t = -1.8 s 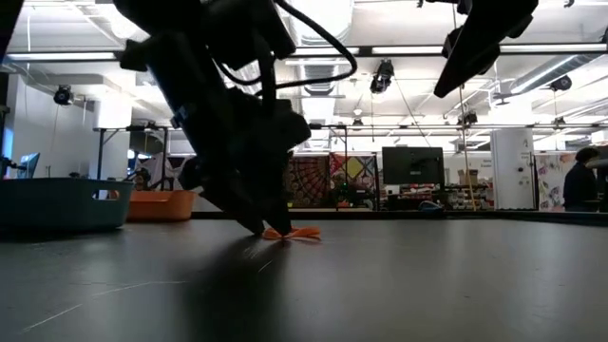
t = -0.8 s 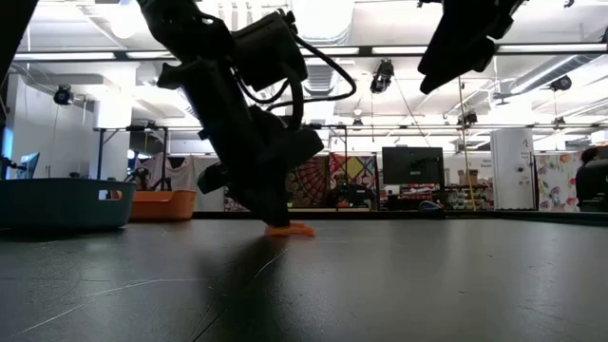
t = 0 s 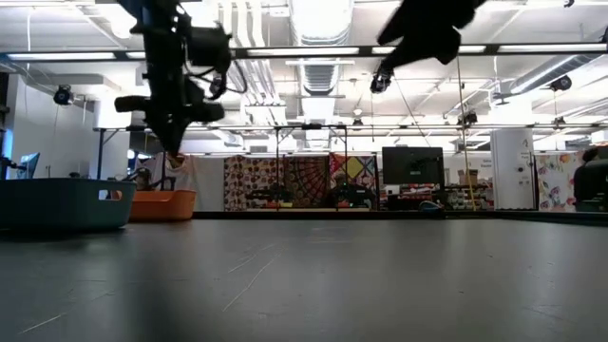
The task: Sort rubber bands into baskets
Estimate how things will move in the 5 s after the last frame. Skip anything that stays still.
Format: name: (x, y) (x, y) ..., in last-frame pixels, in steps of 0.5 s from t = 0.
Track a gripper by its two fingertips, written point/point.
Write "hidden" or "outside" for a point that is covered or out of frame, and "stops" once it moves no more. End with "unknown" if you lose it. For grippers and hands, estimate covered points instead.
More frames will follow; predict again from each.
orange rubber band: (177, 160) (162, 175) hidden hidden hidden hidden hidden hidden hidden hidden hidden
left gripper: (172, 158)/(176, 158) (155, 169)/(159, 169) (152, 179)/(165, 178) (150, 189)/(171, 187) (199, 122)/(218, 114) (216, 44)/(235, 6) (222, 32)/(230, 2) (205, 32)/(207, 5) (152, 46)/(155, 17) (98, 61)/(103, 29) (79, 68)/(81, 33)
right gripper: (378, 41)/(382, 66) (358, 49)/(371, 75) (353, 44)/(367, 72) (348, 38)/(364, 68) (371, 50)/(377, 87) (579, 207)/(587, 203) outside outside outside outside (260, 139)/(268, 153)

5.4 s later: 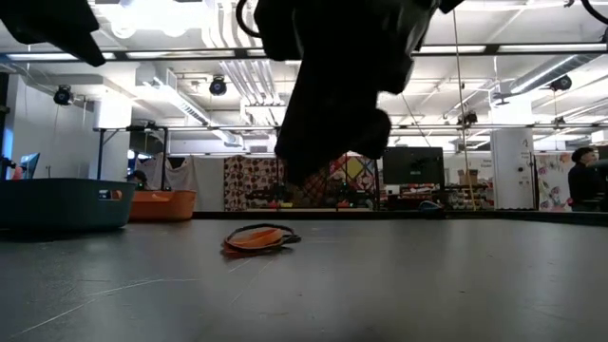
orange rubber band: (253, 241) (253, 241) (253, 241) (253, 241) (253, 241) (253, 241) (253, 241) (253, 241) (253, 241) (253, 236) (252, 224)
black rubber band: (262, 238) (262, 238) (262, 238) (262, 238) (262, 238) (262, 238) (262, 238) (262, 238) (262, 238) (261, 235) (257, 226)
left gripper: (103, 65)/(97, 28) (151, 74)/(153, 37) (198, 168)/(212, 156) (217, 216)/(231, 213) (236, 222)/(246, 218) (236, 142)/(242, 136) (237, 164)/(250, 154) (239, 201)/(255, 193) (241, 233)/(258, 227) (243, 229)/(256, 228) (246, 203)/(254, 202)
right gripper: (279, 156)/(293, 185) (344, 34)/(358, 93) (408, 0)/(409, 59) (406, 0)/(406, 60) (405, 0)/(405, 61) stops

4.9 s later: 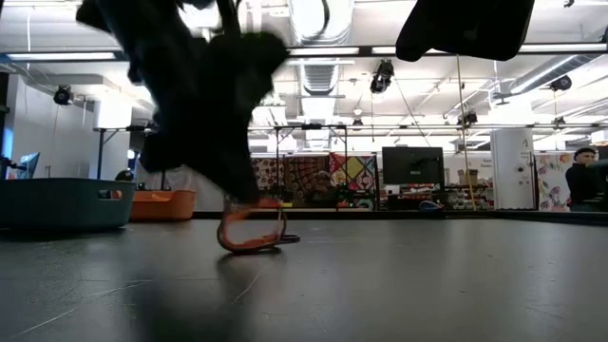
orange rubber band: (252, 223) (253, 230) (255, 236) stops
left gripper: (246, 203)/(254, 202) outside outside outside outside outside outside outside (187, 88)/(189, 45) (203, 123)/(208, 86) (230, 167)/(246, 141)
right gripper: (404, 0)/(404, 59) (378, 3)/(390, 66) (353, 5)/(375, 73) (309, 2)/(324, 58) (290, 0)/(300, 50) stops

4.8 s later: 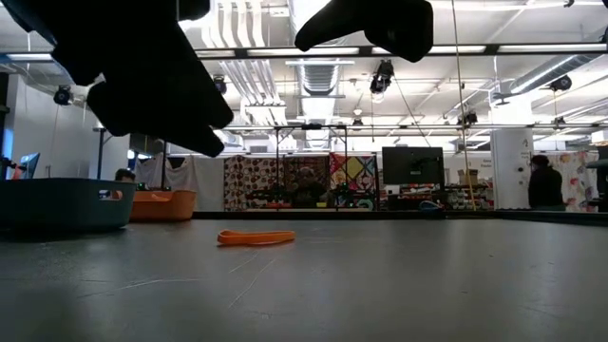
orange rubber band: (256, 237) (256, 237) (256, 237) (256, 237) (243, 237) (222, 236) stops
left gripper: (219, 154)/(230, 121) (247, 187)/(270, 171) (249, 207)/(269, 198) (252, 227)/(268, 225) (243, 199)/(254, 198) (226, 138)/(232, 135) (220, 135)/(227, 128) (217, 149)/(229, 133) (232, 180)/(251, 163) (216, 196)/(234, 180) (215, 189)/(233, 173)
right gripper: (288, 0)/(298, 48) (288, 0)/(298, 48) (281, 6)/(299, 56) (274, 12)/(300, 63) (267, 13)/(296, 65) (260, 12)/(290, 63) (257, 17)/(287, 66) outside outside outside outside

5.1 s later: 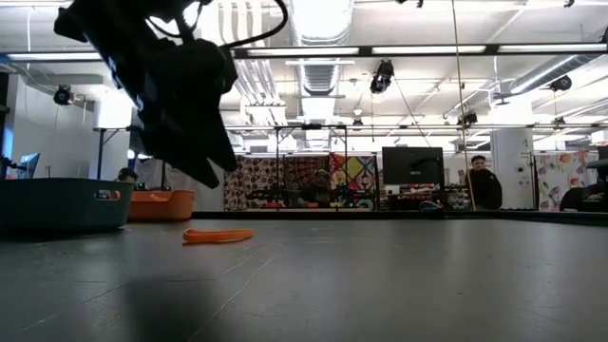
orange rubber band: (218, 236) (218, 236) (218, 236) (217, 230) (213, 214) (227, 145) (193, 141) (160, 189) hidden hidden hidden
left gripper: (216, 187)/(234, 170) (213, 202)/(226, 183) (228, 232)/(241, 227) (230, 231)/(238, 233) (215, 215)/(221, 215) (233, 148)/(238, 146) (192, 143)/(196, 143) (157, 189)/(161, 189) (151, 198)/(157, 198) (150, 190)/(160, 191) (159, 160)/(177, 160)
right gripper: outside (374, 0)/(389, 12) (379, 0)/(396, 9) (386, 0)/(403, 12) outside outside outside outside (404, 0)/(422, 11) (406, 0)/(424, 12) (416, 0)/(435, 15)

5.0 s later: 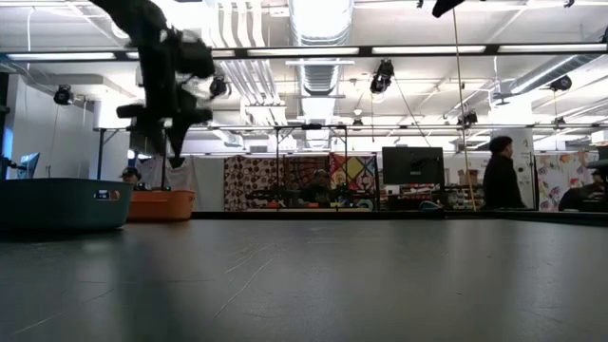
orange rubber band: hidden hidden hidden hidden hidden hidden hidden (514, 191) (360, 198) (315, 225) (313, 232)
left gripper: (159, 160)/(177, 160) (171, 125)/(194, 117) (186, 85)/(211, 67) (209, 34)/(221, 0) (222, 17)/(226, 0) (230, 6)/(232, 0) (228, 11)/(229, 0) (194, 14)/(192, 0) (175, 55)/(166, 2) (192, 104)/(193, 60) (237, 160)/(254, 134)
right gripper: (416, 0)/(435, 15) outside outside outside outside outside outside (512, 175)/(519, 175) (348, 183)/(355, 184) (313, 170)/(326, 183) (353, 86)/(365, 111)

